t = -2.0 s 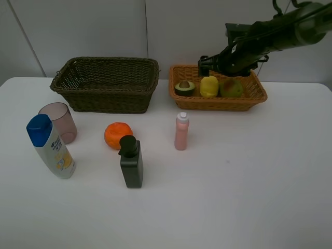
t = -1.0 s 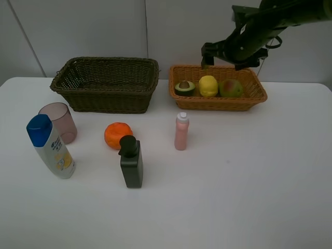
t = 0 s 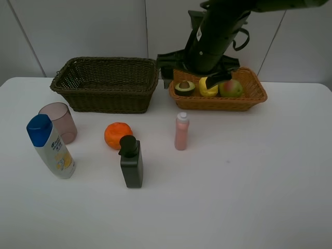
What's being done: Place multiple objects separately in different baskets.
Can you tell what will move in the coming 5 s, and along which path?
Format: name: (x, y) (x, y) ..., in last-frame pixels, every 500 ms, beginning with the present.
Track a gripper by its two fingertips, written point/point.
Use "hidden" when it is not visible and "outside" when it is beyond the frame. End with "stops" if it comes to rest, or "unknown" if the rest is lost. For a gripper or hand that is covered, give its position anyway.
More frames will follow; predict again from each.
pink bottle with white cap: (182, 132) (182, 132) (182, 132) (182, 132) (182, 132) (183, 132) (184, 132) (185, 132) (179, 119) (161, 93) (142, 66)
right gripper: (166, 88)/(208, 89) (165, 117)/(206, 116) (162, 132)/(201, 131) (162, 133)/(200, 132) (165, 134)/(200, 132) (176, 133)/(191, 133) (177, 134)/(192, 133) (178, 133)/(193, 132) (171, 121)/(187, 119) (153, 93)/(168, 92) (135, 65)/(150, 64)

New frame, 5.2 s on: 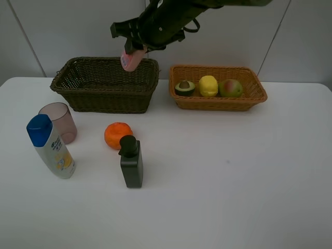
pink bottle with white cap: (135, 56) (129, 67) (129, 68) (132, 75) (140, 84) (144, 81) stops
right gripper: (128, 54)/(142, 53) (122, 67)/(135, 65) (122, 68)/(135, 67) (121, 69)/(141, 67) (119, 72)/(149, 68) (119, 71)/(149, 67) (119, 63)/(152, 58) (122, 59)/(160, 53) (126, 73)/(167, 62) (146, 87)/(191, 74) (198, 104)/(246, 97)

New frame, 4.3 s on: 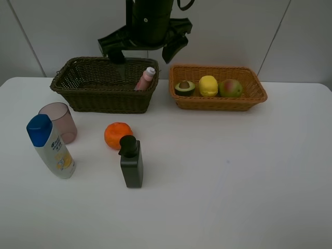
right gripper: (123, 79)/(167, 63) (175, 96)/(222, 87) (228, 113)/(277, 111) (270, 127)/(322, 130) outside outside outside outside outside outside outside

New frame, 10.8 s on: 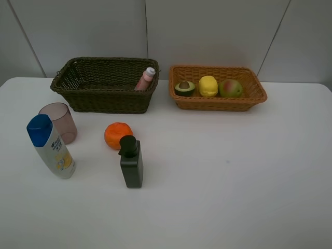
left gripper: outside outside (23, 94)/(1, 88) (45, 100)/(7, 93) (58, 123)/(19, 114) (64, 142)/(26, 134) (66, 151)/(30, 142) (63, 151)/(36, 143) (60, 150)/(41, 144) (58, 151)/(41, 144) (57, 149)/(40, 142)

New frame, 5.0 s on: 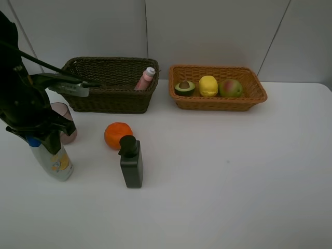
white shampoo bottle with blue cap: (48, 149) (45, 117) (56, 79) (63, 56) (84, 56) (99, 64) (105, 79) (106, 81) (106, 81) (105, 85) (102, 85)
left gripper: (57, 152)/(40, 145) (54, 118)/(35, 110) (63, 77)/(46, 71) (69, 52)/(53, 48) (89, 54)/(77, 51) (104, 63)/(92, 61) (110, 78)/(99, 75) (111, 80)/(100, 77) (111, 81)/(99, 77) (113, 82)/(86, 76) (109, 79)/(80, 74)

